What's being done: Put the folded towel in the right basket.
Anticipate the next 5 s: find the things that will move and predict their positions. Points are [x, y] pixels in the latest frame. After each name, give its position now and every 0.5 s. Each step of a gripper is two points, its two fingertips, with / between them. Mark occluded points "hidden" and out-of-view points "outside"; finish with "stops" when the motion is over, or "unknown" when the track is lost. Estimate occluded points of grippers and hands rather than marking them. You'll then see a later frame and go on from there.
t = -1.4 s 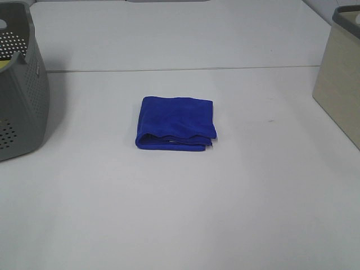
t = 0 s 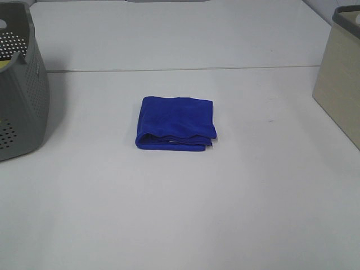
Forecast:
folded blue towel: [175, 123] [175, 123] [175, 123] [175, 123] [175, 123] [175, 123] [175, 123] [175, 123] [175, 123] [173, 123] [148, 124]
black robot gripper: outside outside outside outside outside outside [258, 46]/[307, 69] [217, 68]/[256, 93] [201, 92]/[234, 113] [187, 103]/[216, 123] [168, 119]/[174, 121]

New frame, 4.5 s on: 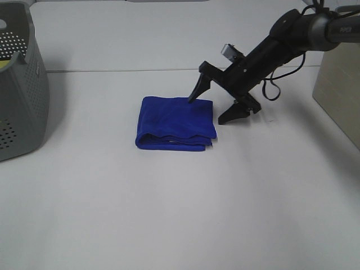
folded blue towel: [175, 123] [147, 124] [157, 121] [231, 20] hidden hidden hidden hidden hidden hidden hidden
black robot gripper: [189, 102]/[219, 123] [167, 120]/[174, 123] [172, 103]/[178, 105] outside outside outside outside outside outside outside outside

